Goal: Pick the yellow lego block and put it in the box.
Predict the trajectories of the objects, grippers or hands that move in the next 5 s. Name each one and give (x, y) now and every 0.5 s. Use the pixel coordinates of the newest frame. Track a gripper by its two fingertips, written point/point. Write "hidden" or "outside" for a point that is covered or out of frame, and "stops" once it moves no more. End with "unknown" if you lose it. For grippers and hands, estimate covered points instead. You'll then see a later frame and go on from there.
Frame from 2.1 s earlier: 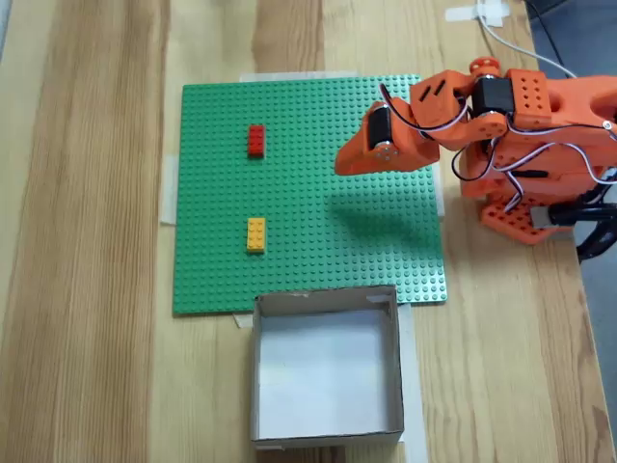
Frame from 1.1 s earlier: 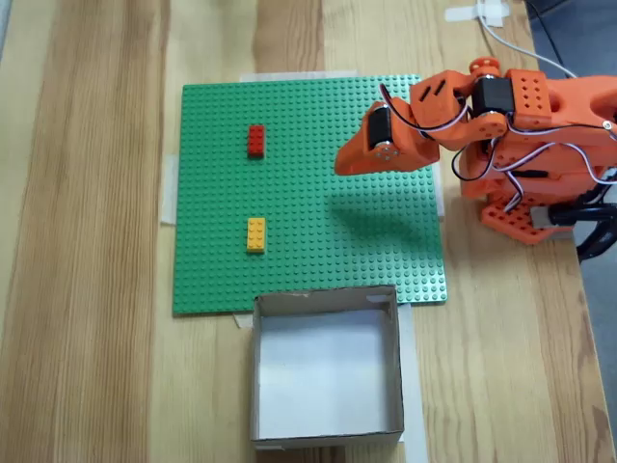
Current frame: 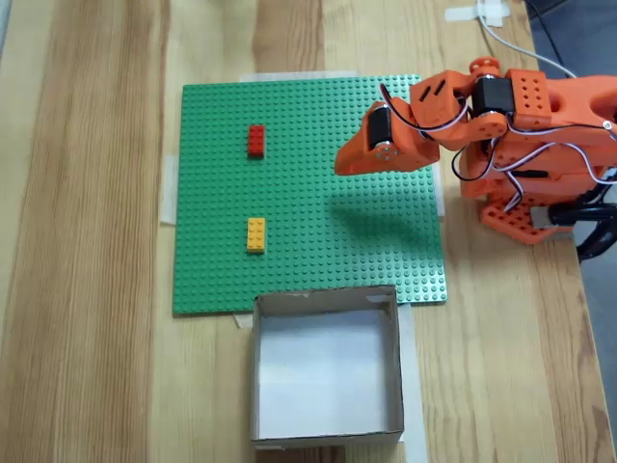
gripper: (340, 177)/(340, 177) (340, 177)/(340, 177) (340, 177)/(340, 177) (340, 177)/(340, 177) (348, 174)/(348, 174) (340, 158)/(339, 158) (318, 152)/(317, 152) (291, 155)/(289, 155) (276, 187)/(275, 187) (273, 204)/(264, 203) (279, 214)/(262, 214)

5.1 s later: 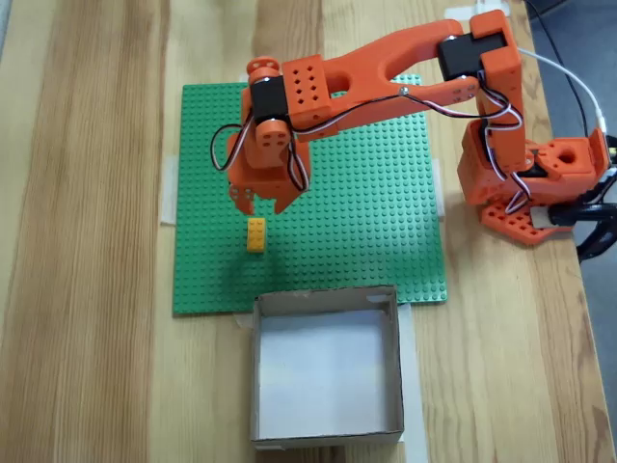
yellow lego block: (255, 234) (255, 234) (255, 234) (255, 234) (254, 234) (254, 231) (257, 226) (259, 218) (257, 205) (259, 193) (269, 189)
gripper: (279, 215)/(262, 215) (281, 231)/(256, 231) (277, 238)/(251, 238) (276, 238)/(251, 238) (272, 240)/(249, 239) (272, 236)/(259, 236) (271, 233)/(258, 233) (273, 223)/(260, 223) (269, 211)/(256, 211) (267, 197)/(254, 196) (275, 194)/(261, 193)

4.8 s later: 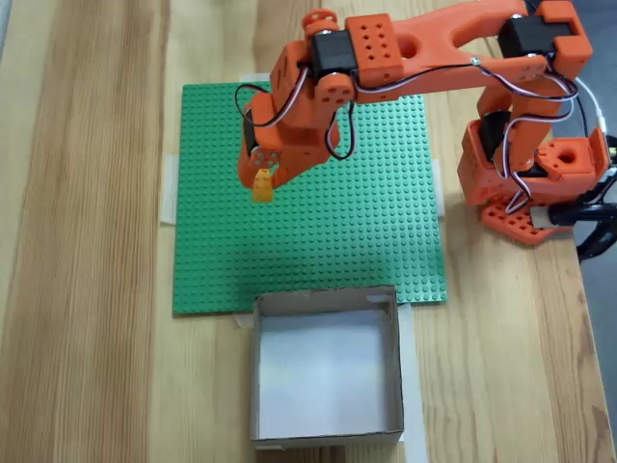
yellow lego block: (262, 186) (279, 205) (297, 242) (317, 280) (326, 306) (331, 325) (339, 336) (344, 346) (334, 367) (324, 382) (321, 385)
gripper: (270, 192)/(257, 191) (284, 203)/(270, 203) (300, 247)/(287, 248) (321, 279)/(309, 284) (325, 300)/(312, 306) (337, 323)/(325, 330) (347, 329)/(336, 337) (352, 337)/(341, 345) (342, 355)/(331, 364) (333, 369)/(322, 377) (332, 371)/(321, 380)

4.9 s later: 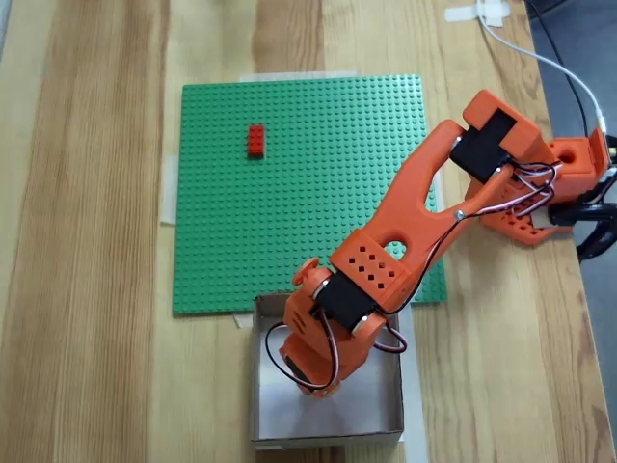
gripper: (331, 372)/(320, 380) (336, 372)/(319, 384) (335, 371)/(303, 393) (333, 348)/(302, 369) (323, 291)/(292, 307) (305, 227)/(272, 234) (294, 165)/(260, 159) (306, 137)/(281, 126) (323, 141)/(310, 133) (331, 147)/(327, 145) (336, 154)/(336, 154)

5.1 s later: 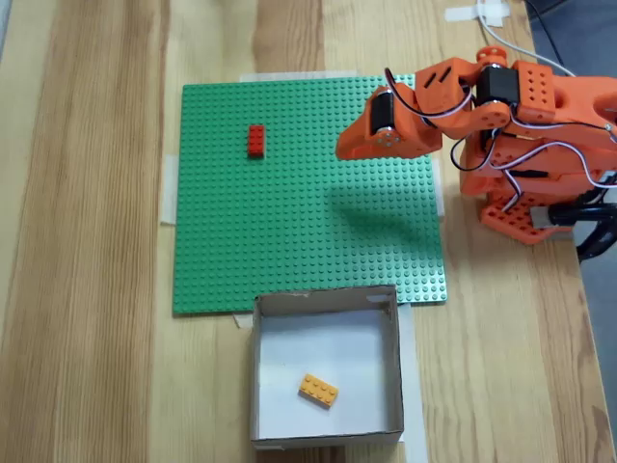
gripper: (337, 155)/(336, 154) (334, 165)/(334, 165) (334, 171)/(334, 171) stops

